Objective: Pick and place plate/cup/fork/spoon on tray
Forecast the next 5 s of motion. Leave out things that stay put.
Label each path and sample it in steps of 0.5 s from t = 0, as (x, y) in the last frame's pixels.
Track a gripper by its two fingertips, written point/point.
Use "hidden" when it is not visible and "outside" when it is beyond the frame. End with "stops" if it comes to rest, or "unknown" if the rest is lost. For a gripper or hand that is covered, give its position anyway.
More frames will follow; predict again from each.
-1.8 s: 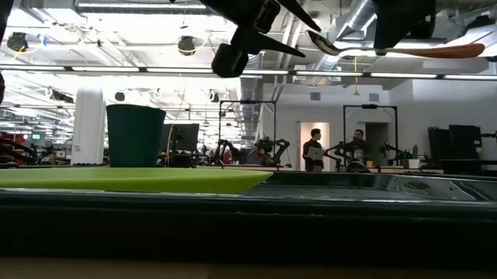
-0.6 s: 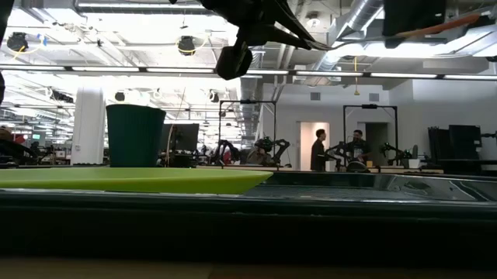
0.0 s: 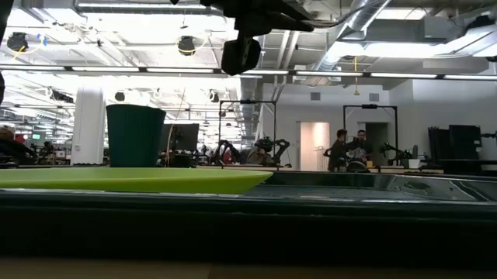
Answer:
spoon with orange handle: (371, 4) (346, 79) (347, 163) (350, 173) (348, 181) (349, 181) (349, 182) (349, 183) (348, 184) (346, 185) (341, 185)
robot's left gripper: (313, 27)/(313, 27) (304, 77)/(304, 77) (322, 120)/(322, 120) (328, 157)/(328, 157) (324, 163)/(325, 162) (326, 163)/(327, 161) (327, 165)/(328, 164) (326, 169)/(327, 168) stops

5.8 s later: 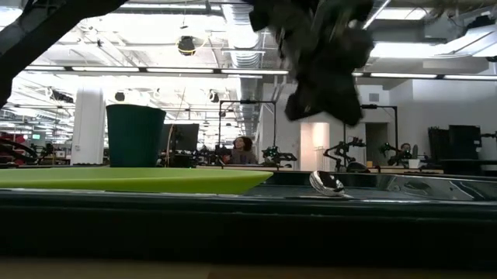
fork with peach handle: hidden hidden hidden hidden hidden (485, 129) (473, 113) (467, 104) stops
robot's left gripper: (355, 127)/(359, 122) (384, 85)/(392, 70) (378, 90)/(395, 65) (378, 92)/(395, 66) (378, 93)/(395, 68) (411, 72)/(433, 44) (383, 96)/(401, 75) (398, 102)/(416, 79) (393, 106)/(412, 84) (403, 96)/(407, 92) (406, 95)/(406, 94)

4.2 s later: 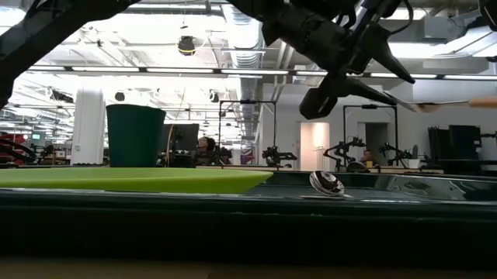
fork with peach handle: (467, 103) (468, 102) (470, 108) (457, 116) (439, 164) (428, 177) (425, 181) (423, 182) (427, 183) stops
robot's left gripper: (398, 102)/(413, 83) (404, 96)/(405, 95) (406, 93)/(406, 92) (395, 90)/(396, 90) (373, 126)/(373, 126) (367, 144)/(368, 144) (363, 157)/(363, 157) (361, 160)/(364, 158) (365, 161)/(368, 158) (365, 165)/(368, 163) (362, 169)/(365, 167)

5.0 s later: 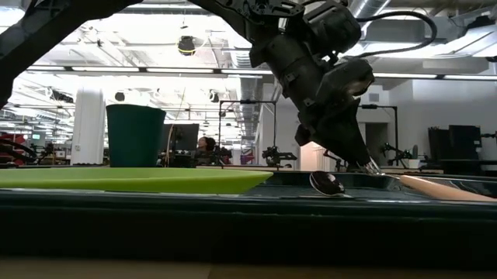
robot's left gripper: (362, 169)/(365, 167) (354, 186)/(357, 185) (351, 188)/(358, 187) (347, 177)/(357, 175) (374, 84)/(386, 71) outside outside outside outside outside outside
robot's right gripper: outside outside outside outside outside (459, 104)/(466, 121) outside/(302, 1) outside outside outside outside

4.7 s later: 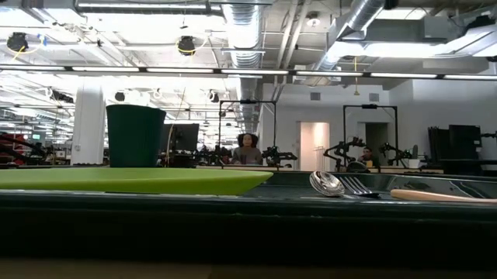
robot's left gripper: outside outside outside outside (84, 32)/(63, 5) outside outside (98, 28)/(73, 10) (118, 50)/(101, 35) (125, 56)/(112, 43) (125, 57)/(112, 43)
robot's right gripper: outside outside (398, 3)/(387, 35) (399, 19)/(388, 50) (395, 33)/(386, 62) (412, 17)/(391, 50) (406, 28)/(388, 58) (402, 49)/(387, 75) (390, 64)/(382, 86) (390, 71)/(382, 92) (390, 72)/(382, 93)

